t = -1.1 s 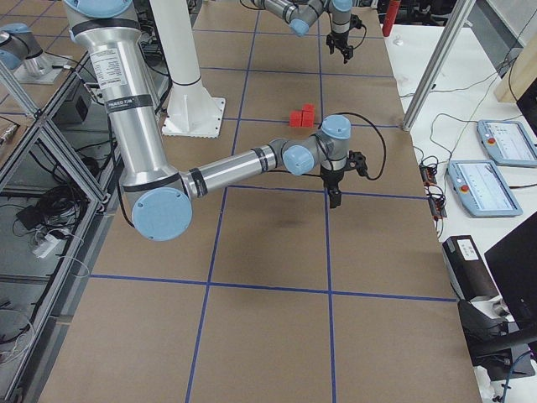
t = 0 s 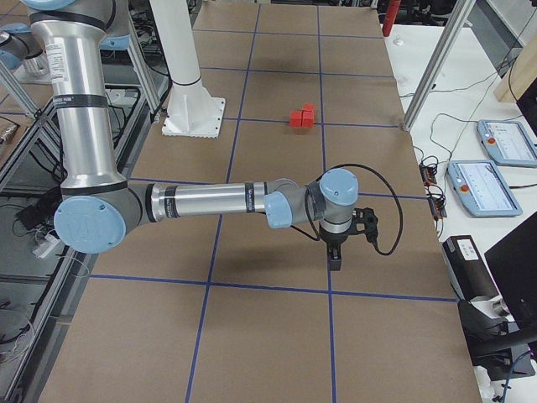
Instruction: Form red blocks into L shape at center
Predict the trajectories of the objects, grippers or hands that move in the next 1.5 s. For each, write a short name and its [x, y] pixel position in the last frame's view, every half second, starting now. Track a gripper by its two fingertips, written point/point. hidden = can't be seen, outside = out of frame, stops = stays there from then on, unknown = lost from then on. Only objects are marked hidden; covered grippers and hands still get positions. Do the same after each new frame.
robot's right gripper: [330, 239]/[332, 266] [322, 245]/[323, 273] [318, 245]/[316, 274] [310, 235]/[310, 264]

